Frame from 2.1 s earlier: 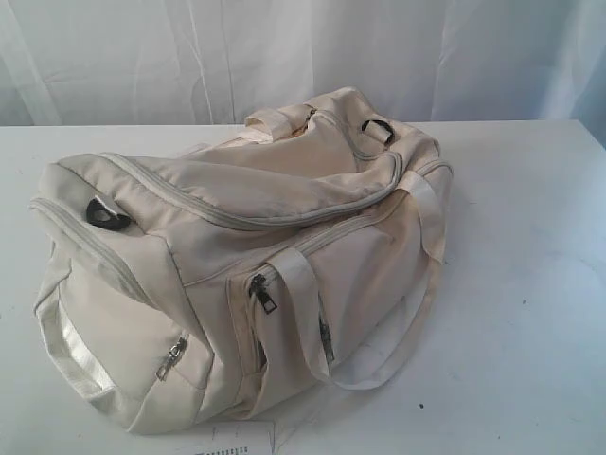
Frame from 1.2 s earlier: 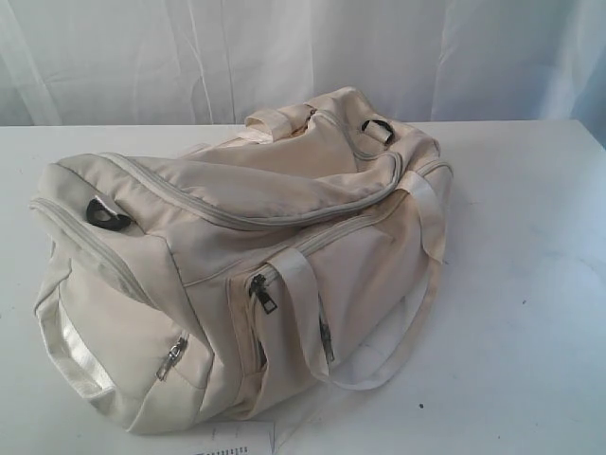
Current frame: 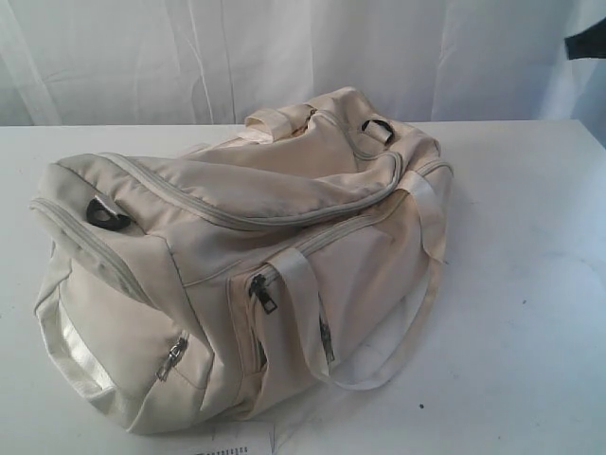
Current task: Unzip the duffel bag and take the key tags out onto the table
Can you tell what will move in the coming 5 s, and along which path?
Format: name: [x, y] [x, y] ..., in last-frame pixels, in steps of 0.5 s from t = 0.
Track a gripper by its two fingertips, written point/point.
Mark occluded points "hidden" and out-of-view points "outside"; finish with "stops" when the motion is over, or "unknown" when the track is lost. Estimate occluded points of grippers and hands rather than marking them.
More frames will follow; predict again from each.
cream duffel bag: [239, 261] [239, 261] [279, 278] [320, 295] [340, 305] [343, 307] [337, 302] [319, 297] [292, 294] [265, 290] [252, 291]
robot's left gripper: outside outside outside [38, 183]/[45, 181] [206, 99]/[237, 97] [298, 131]/[318, 140] [285, 177]/[289, 178] [133, 144]/[138, 143] [55, 219]/[63, 216] [16, 136]/[78, 102] [65, 199]/[97, 185]
robot's right gripper: outside [311, 96]/[326, 92] [106, 283]/[147, 222] [364, 326]/[371, 312] [483, 394]/[491, 379] [481, 400]/[490, 384] [483, 404]/[492, 389] [403, 215]/[414, 208] [380, 135]/[391, 129] [383, 34]/[462, 15] [390, 246]/[462, 239]

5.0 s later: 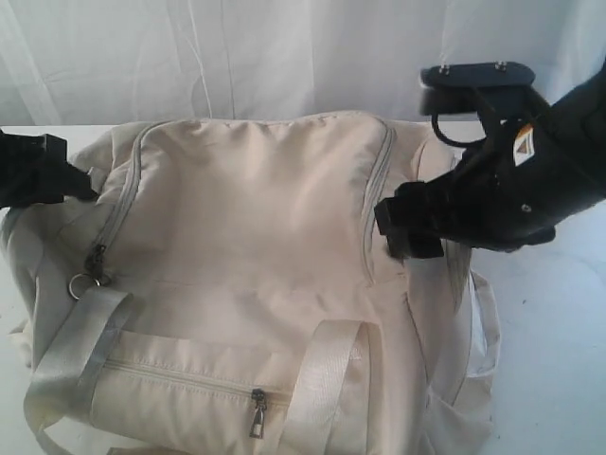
cream duffel bag: [252, 291] [258, 281] [273, 273] [273, 273] [273, 273] [270, 274] [267, 277] [266, 281] [268, 274] stops
robot's left gripper: [65, 199]/[97, 185] [55, 127]/[58, 126] [48, 166]/[82, 160] [108, 238]/[144, 276] [112, 243]/[115, 246] [90, 163]/[93, 166] [38, 182]/[56, 201] [56, 145]/[116, 155] [81, 110]/[85, 111] [1, 124]/[78, 135] outside/[41, 213]
robot's right gripper: [390, 246]/[462, 239] [452, 185]/[459, 184] [439, 138]/[482, 131] [376, 185]/[430, 172] [417, 214]/[426, 210] [435, 164]/[441, 161] [434, 153]/[490, 134] [401, 140]/[457, 123] [427, 110]/[433, 108] [418, 85]/[484, 67] [239, 152]/[296, 132]

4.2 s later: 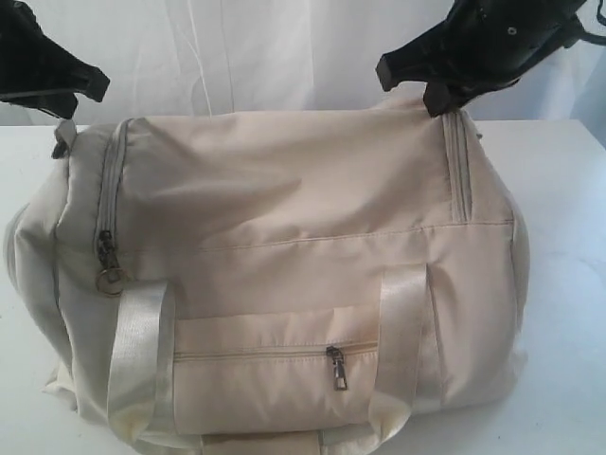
robot's left gripper: [70, 107]/[77, 108] outside/[60, 158] outside/[39, 261] [30, 268]/[79, 254] [61, 263]/[72, 258] [58, 266]/[69, 262] [60, 264]/[71, 259] [56, 264]/[67, 259] [52, 267]/[64, 262] [56, 263]/[68, 259] [57, 264]/[69, 259]
robot's right gripper: [430, 106]/[441, 103] [354, 102]/[411, 93] [181, 220]/[237, 193] [129, 285]/[179, 255] [104, 321]/[152, 287] [96, 303]/[124, 283] [128, 278]/[130, 277] [108, 313]/[148, 278] [102, 306]/[121, 291] [99, 268]/[101, 266] [129, 191]/[131, 190]

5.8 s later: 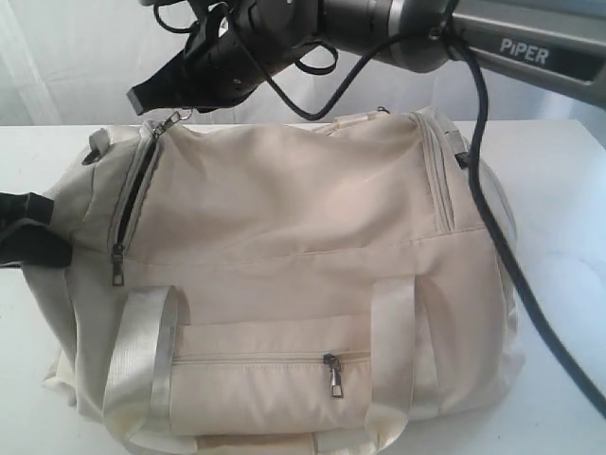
cream duffel bag: [272, 275] [274, 274] [283, 274] [275, 276] [271, 277] [277, 277] [260, 282] [242, 288] [237, 289] stops
robot's left gripper: [60, 262]/[71, 258] [30, 255]/[88, 236] [114, 236]/[137, 234] [69, 242]/[84, 242] [62, 258]/[77, 259] [52, 248]/[68, 248] [30, 244]/[47, 240] outside/[48, 191] [138, 129]/[181, 125] [188, 126]/[192, 125] [170, 131]/[174, 131]
robot's right gripper: [191, 98]/[192, 98] [208, 89]/[209, 88] [199, 86]/[200, 86] [232, 84]/[233, 84] [291, 86]/[292, 86] [369, 87]/[371, 87] [420, 85]/[421, 85] [432, 29]/[433, 29] [285, 142]/[314, 135] [274, 163]/[300, 150] [270, 178]/[284, 168]

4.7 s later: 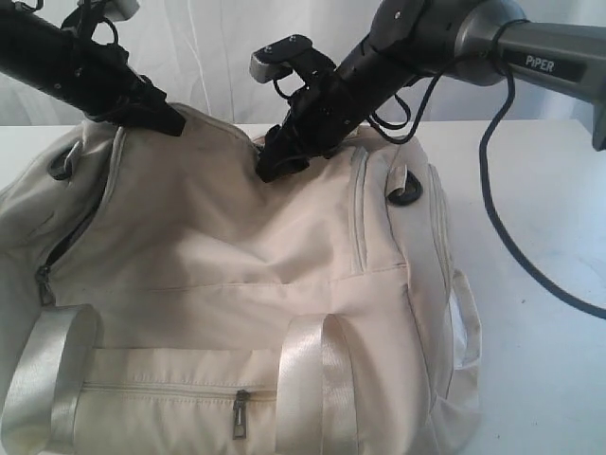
cream duffel bag: [237, 289] [236, 289] [235, 288] [235, 284] [235, 282] [234, 284] [233, 286] [233, 281] [232, 279] [238, 273] [246, 266]
robot's left gripper: [183, 130]/[187, 130] [154, 129]/[158, 129] [149, 123]/[153, 122] [136, 121]/[140, 121] [132, 117]/[137, 116] [127, 115]/[132, 115] [127, 115]/[131, 115] [122, 109]/[126, 108] [112, 102]/[117, 102] [129, 60]/[133, 59] [210, 139]/[212, 140]
robot's right gripper: [261, 176]/[285, 160] [278, 167]/[280, 165] [282, 148]/[283, 146] [402, 110]/[403, 110] [444, 120]/[446, 120] [394, 286]/[396, 285] [389, 408]/[391, 406] [411, 236]/[497, 211] [383, 200]/[426, 206] [420, 127]/[427, 128] [421, 50]/[478, 60]

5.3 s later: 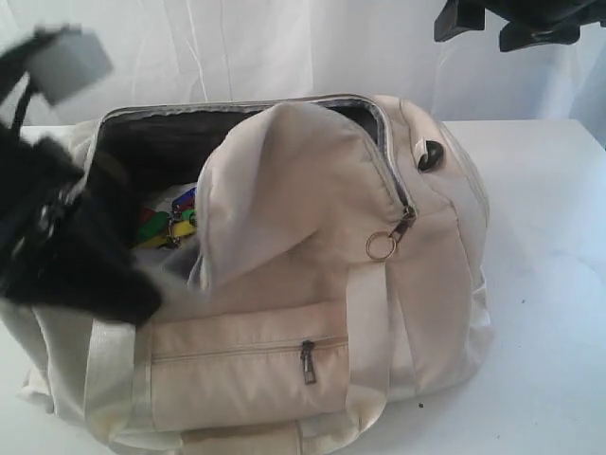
ring of colourful key tags: [201, 227] [201, 227] [201, 227] [201, 227] [201, 227] [201, 227] [201, 227] [200, 229] [199, 233] [199, 112] [360, 33]
robot's left gripper: [158, 298]/[159, 304] outside [181, 204]/[199, 227] [264, 238]/[267, 239] [375, 427]/[378, 432] [64, 179]/[101, 186] outside outside outside stops
robot's right gripper: [435, 35]/[496, 45] [436, 52]/[498, 62] [442, 56]/[493, 64] [480, 91]/[481, 91] [516, 27]/[516, 27] [406, 104]/[408, 103] [256, 202]/[286, 191] [219, 212]/[251, 202] [217, 215]/[221, 213] [228, 66]/[233, 64] outside

